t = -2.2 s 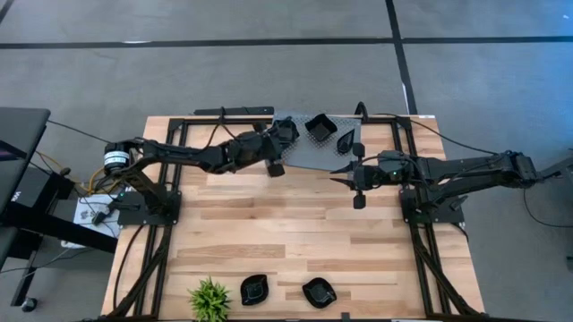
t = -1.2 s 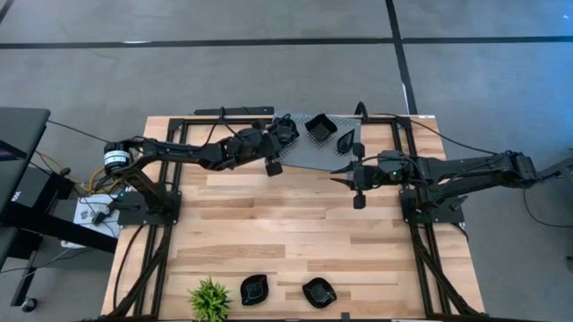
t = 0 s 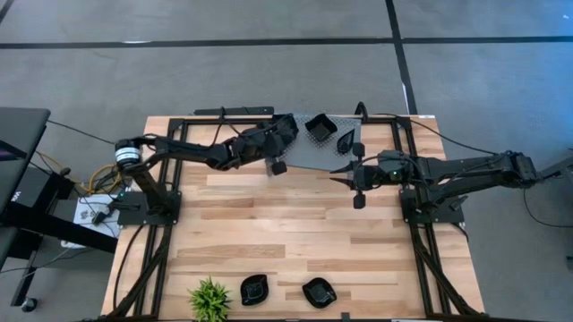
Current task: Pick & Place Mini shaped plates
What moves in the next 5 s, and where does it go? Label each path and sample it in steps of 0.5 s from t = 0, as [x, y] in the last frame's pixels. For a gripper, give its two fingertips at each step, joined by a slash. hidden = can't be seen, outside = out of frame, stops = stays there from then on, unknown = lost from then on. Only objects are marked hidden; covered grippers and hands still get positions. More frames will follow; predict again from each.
black leaf-shaped mini plate: [254, 290] [254, 290] [254, 290] [254, 290] [254, 290] [254, 290] [254, 290] [254, 290] [254, 290] [255, 287] [257, 266]
robot's left gripper: [291, 142]/[291, 142] [295, 136]/[295, 137] [263, 105]/[263, 105] [264, 107]/[264, 107] [273, 121]/[273, 121] [274, 123]/[274, 123] [280, 129]/[280, 129] [291, 180]/[291, 180] [262, 258]/[262, 265] [249, 272]/[250, 282] [256, 267]/[256, 268]

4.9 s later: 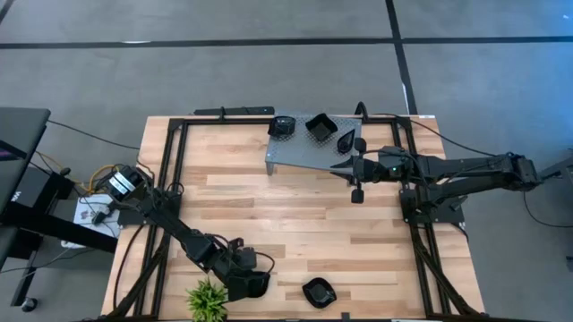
black leaf-shaped mini plate: [256, 285] [263, 191] [274, 124] [280, 123] stops
robot's left gripper: [252, 274]/[252, 275] [274, 185]/[274, 185] [266, 118]/[266, 118] [275, 118]/[275, 118] [272, 112]/[273, 115] [297, 177]/[297, 183] [294, 227]/[292, 233] stops
robot's right gripper: [330, 172]/[330, 167] [329, 171]/[330, 167] [329, 171]/[330, 167] [330, 167]/[330, 162] [330, 167]/[330, 163] [330, 167]/[330, 163] [330, 167]/[330, 163] [329, 181]/[329, 177] [324, 223]/[322, 218] [288, 244]/[287, 239] [314, 275]/[311, 266]

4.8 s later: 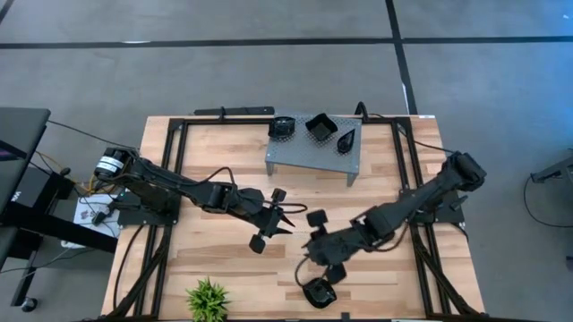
black leaf-shaped mini plate: [320, 292] [320, 292] [320, 292] [329, 289] [333, 281] [333, 280] [333, 279] [331, 273] [329, 263] [318, 249] [311, 241]
robot's left gripper: [295, 227]/[292, 233] [294, 227]/[292, 233] [294, 227]/[291, 233] [294, 227]/[292, 233] [294, 227]/[292, 233] [293, 229]/[291, 235] [293, 229]/[291, 235] [294, 229]/[291, 235] [295, 257]/[290, 262] [304, 258]/[297, 267] [307, 247]/[304, 253]
robot's right gripper: [303, 252]/[301, 247] [328, 306]/[324, 292] [329, 316]/[325, 303] [331, 299]/[329, 294] [337, 290]/[337, 290] [330, 299]/[329, 295] [338, 299]/[336, 288] [341, 286]/[341, 286] [342, 270]/[342, 270] [331, 261]/[330, 260] [322, 251]/[322, 251]

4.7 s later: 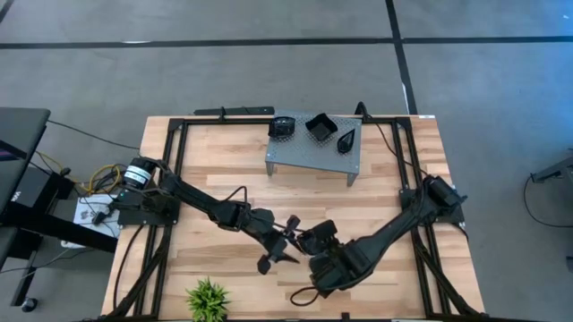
black leaf-shaped mini plate: [312, 241] [311, 241] [310, 241] [311, 239] [312, 233] [308, 157] [293, 137] [281, 121] [283, 124] stops
robot's left gripper: [305, 256]/[299, 264] [307, 249]/[304, 254] [305, 251]/[305, 251] [306, 250]/[305, 250] [307, 244]/[307, 244] [311, 175]/[311, 175] [280, 125]/[280, 125] [284, 131]/[284, 131] [285, 133]/[286, 134] [284, 131]/[284, 133] [286, 136]/[289, 144]
robot's right gripper: [326, 251]/[326, 251] [323, 250]/[323, 250] [324, 248]/[323, 247] [325, 247]/[323, 242] [350, 226]/[350, 219] [365, 195]/[367, 189] [357, 203]/[359, 197] [347, 215]/[347, 208] [344, 209]/[344, 202] stops

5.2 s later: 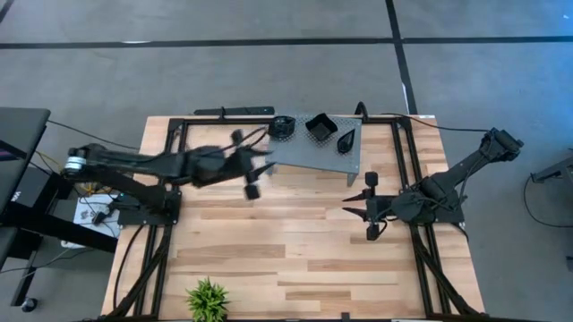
robot's left gripper: [276, 150]/[279, 159] [228, 167]/[229, 175] [209, 163]/[211, 170] [219, 169]/[221, 175] stops
robot's right gripper: [343, 209]/[343, 203] [366, 204]/[365, 197] [369, 192]/[368, 186] [362, 192]/[361, 186] stops

